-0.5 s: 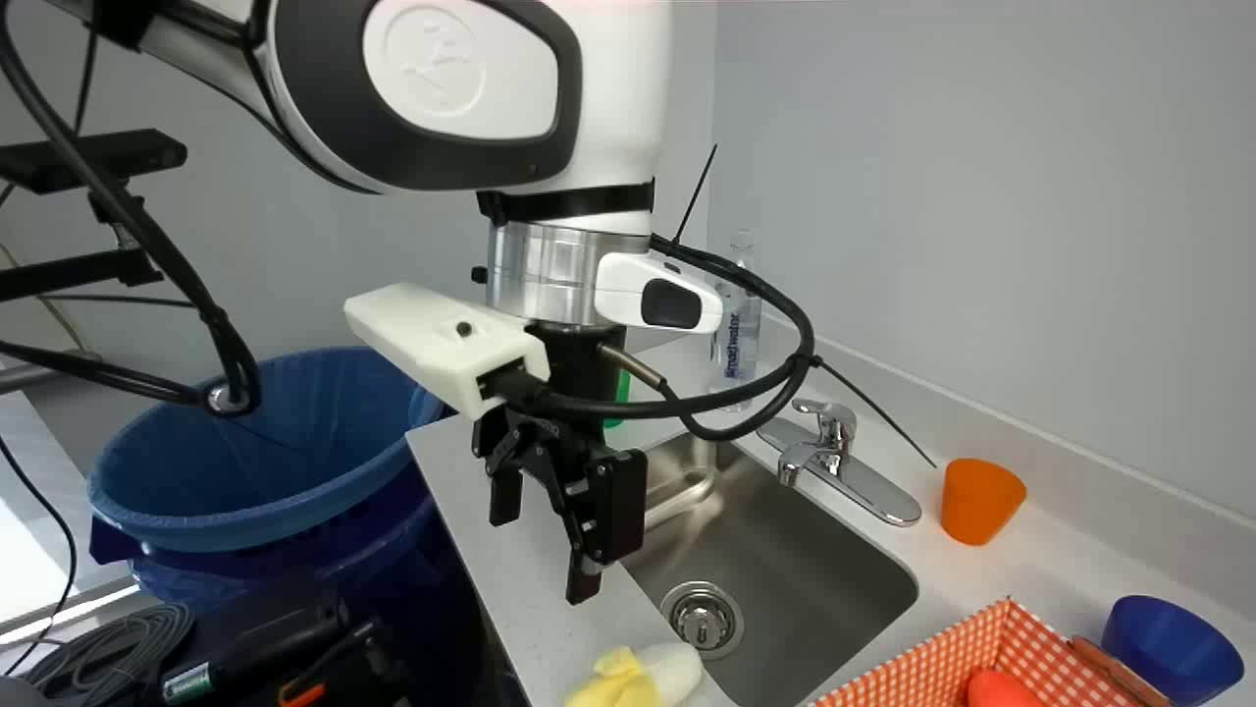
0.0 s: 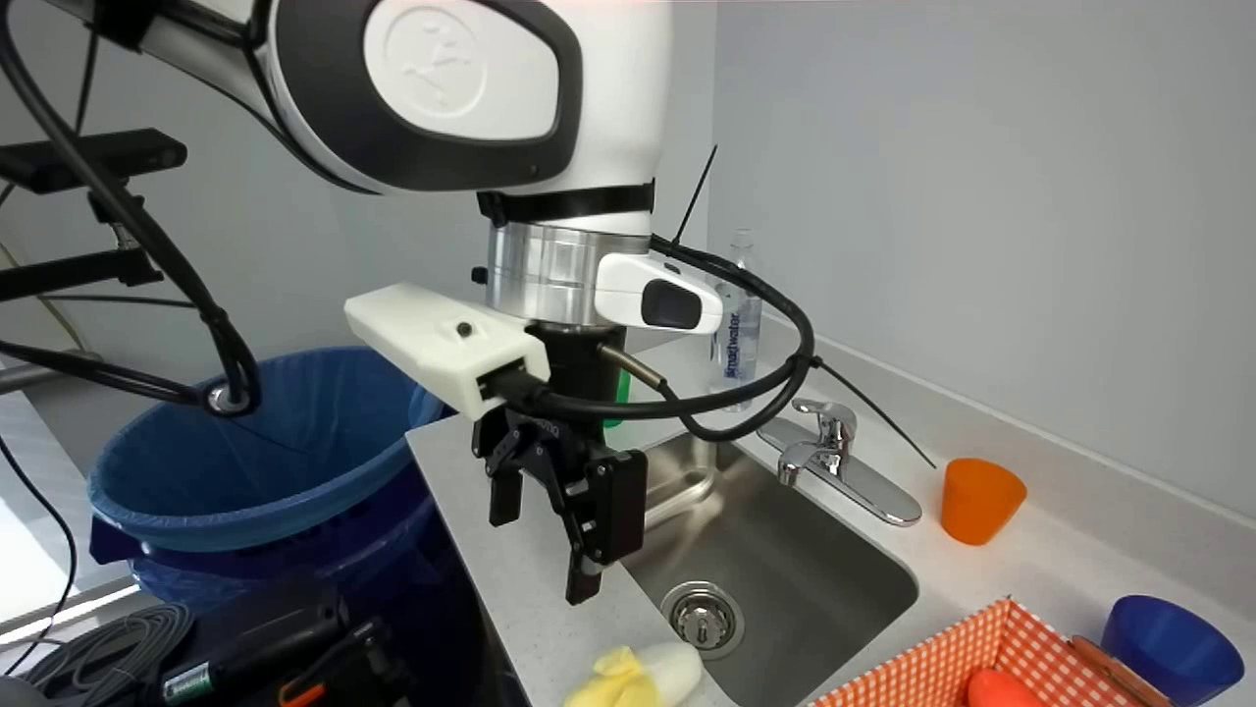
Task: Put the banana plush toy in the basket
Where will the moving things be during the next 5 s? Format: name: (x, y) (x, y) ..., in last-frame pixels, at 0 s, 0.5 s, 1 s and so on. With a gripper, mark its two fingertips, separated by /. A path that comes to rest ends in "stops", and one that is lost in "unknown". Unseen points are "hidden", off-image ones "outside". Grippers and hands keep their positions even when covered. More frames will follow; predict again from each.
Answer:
banana plush toy: (634, 681) (634, 681) (634, 681) (634, 681) (634, 681) (634, 682) (642, 683) (685, 617) (772, 532) (865, 543) (951, 615)
black robot gripper: (502, 522)/(579, 599) (521, 522)/(596, 598) (540, 522)/(612, 597) (557, 576)/(631, 645) (574, 630)/(650, 694) (583, 665)/(655, 705) (612, 684)/(640, 705) (654, 625)/(668, 641) (737, 540)/(749, 556) (830, 548)/(842, 564) (917, 617)/(930, 634)

